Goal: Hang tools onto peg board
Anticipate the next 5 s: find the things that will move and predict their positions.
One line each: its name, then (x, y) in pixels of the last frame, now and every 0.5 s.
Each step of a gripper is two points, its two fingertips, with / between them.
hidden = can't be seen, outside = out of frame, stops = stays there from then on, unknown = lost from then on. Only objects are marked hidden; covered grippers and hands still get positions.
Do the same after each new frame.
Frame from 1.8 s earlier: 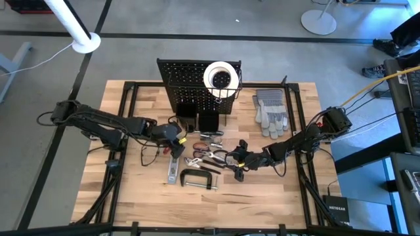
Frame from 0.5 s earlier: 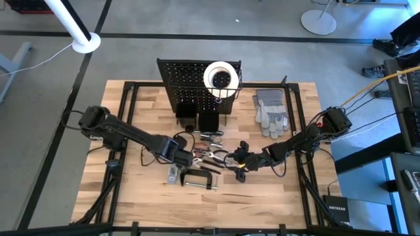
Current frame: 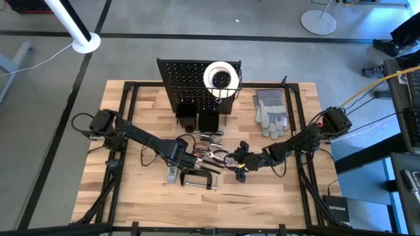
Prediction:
grey utility knife: (173, 169) (173, 169) (170, 169) (169, 168) (162, 169) (157, 170) (157, 170) (157, 171) (160, 152) (163, 134) (165, 115)
robot's left gripper: (172, 154)/(181, 160) (172, 155)/(179, 160) (170, 155)/(177, 160) (169, 154)/(177, 158) (165, 155)/(174, 159) (159, 154)/(168, 158) (160, 156)/(169, 160) (162, 157)/(168, 160) (169, 155)/(175, 158) (174, 129)/(180, 134) (164, 111)/(171, 115)

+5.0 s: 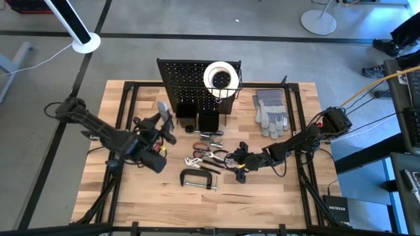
grey utility knife: (165, 115) (167, 129) (180, 142) (185, 141) (190, 139) (192, 134) (194, 126) (195, 118) (196, 115) stops
robot's left gripper: (164, 111)/(171, 115) (167, 127)/(173, 131) (182, 137)/(188, 144) (192, 133)/(198, 139) (193, 134)/(198, 141) (184, 137)/(191, 149) (167, 140)/(174, 152) stops
robot's right gripper: (225, 169)/(227, 158) (220, 169)/(220, 158) (202, 154)/(205, 142) (197, 143)/(201, 132) (195, 134)/(197, 129) (198, 129)/(199, 126) (196, 121)/(198, 118) (196, 115)/(197, 112) (196, 111)/(197, 109) (196, 110)/(197, 108) (196, 112)/(200, 104)

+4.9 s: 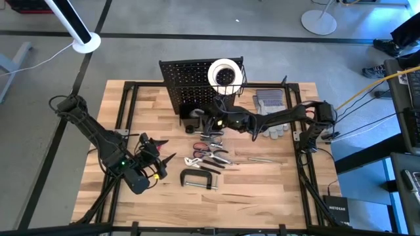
robot's left gripper: (169, 141)/(176, 153) (170, 142)/(176, 154) (186, 163)/(188, 175) (197, 174)/(198, 186) (194, 173)/(196, 183) (193, 174)/(194, 186) (192, 175)/(193, 187) (188, 166)/(191, 176) (186, 156)/(189, 166) (187, 147)/(190, 157) (188, 143)/(192, 153)
robot's right gripper: (195, 111)/(199, 104) (213, 134)/(216, 123) (231, 171)/(232, 159) (228, 183)/(227, 172) (226, 183)/(225, 171) (227, 184)/(226, 173) (229, 188)/(228, 177) (228, 170)/(227, 160) (228, 163)/(227, 153) (228, 155)/(227, 145) (223, 158)/(222, 149)

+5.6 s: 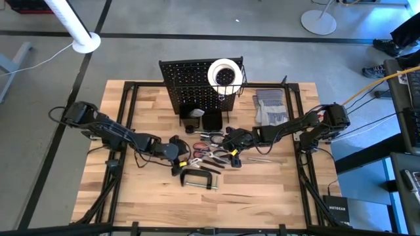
robot's left gripper: (189, 153)/(190, 163) (191, 157)/(191, 168) (190, 160)/(190, 166) (188, 161)/(188, 166) (188, 162)/(188, 163) (188, 160)/(188, 165) stops
robot's right gripper: (219, 157)/(218, 147) (219, 156)/(218, 146) (219, 155)/(218, 146) (217, 157)/(216, 148) (214, 165)/(213, 155) (210, 170)/(209, 160) (211, 168)/(211, 158) (213, 172)/(212, 163) (213, 168)/(212, 158) stops

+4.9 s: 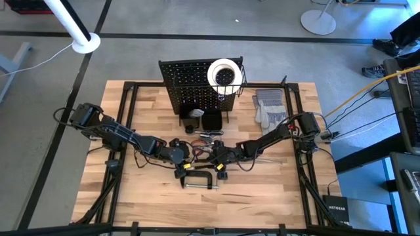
black-handled slip-joint pliers: (200, 163) (200, 161) (199, 160) (199, 160) (199, 158) (199, 159) (198, 159) (198, 159) (197, 159) (195, 159) (197, 154)
robot's left gripper: (189, 158)/(190, 163) (184, 158)/(184, 163) (177, 159)/(178, 164) (179, 157)/(179, 165) (184, 153)/(184, 160) (185, 147)/(185, 152) (185, 153)/(185, 156) (184, 153)/(186, 157) (184, 155)/(185, 160) (181, 156)/(182, 161) (176, 148)/(178, 151)
robot's right gripper: (210, 166)/(210, 159) (210, 163)/(209, 156) (209, 162)/(209, 154) (209, 162)/(209, 155) (208, 162)/(209, 155) (208, 165)/(208, 160) (208, 162)/(209, 158) (209, 161)/(210, 155) (209, 157)/(210, 155) (209, 151)/(209, 149) (216, 142)/(216, 141)

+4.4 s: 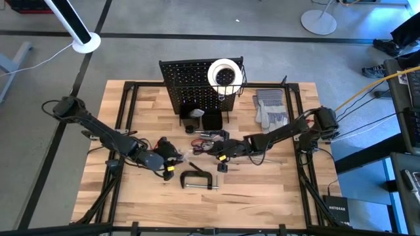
black-handled slip-joint pliers: (195, 159) (197, 154) (198, 149) (200, 147) (200, 148) (200, 149) (196, 147) (190, 143) (187, 133) (184, 119) (187, 115)
robot's left gripper: (182, 156)/(183, 161) (176, 150)/(177, 153) (179, 145)/(180, 147) (181, 141)/(183, 143) (187, 135)/(188, 136) (189, 136)/(190, 137) (188, 134)/(189, 134) (184, 131)/(185, 131) (182, 125)/(182, 126) (164, 105)/(164, 106) (175, 98)/(176, 99)
robot's right gripper: (208, 152)/(208, 151) (215, 143)/(216, 141) (217, 140)/(218, 138) (216, 144)/(216, 142) (213, 146)/(214, 145) (213, 145)/(213, 143) (212, 150)/(214, 144) (214, 139)/(216, 134) (200, 143)/(200, 143) (206, 146)/(206, 146) (207, 149)/(207, 148)

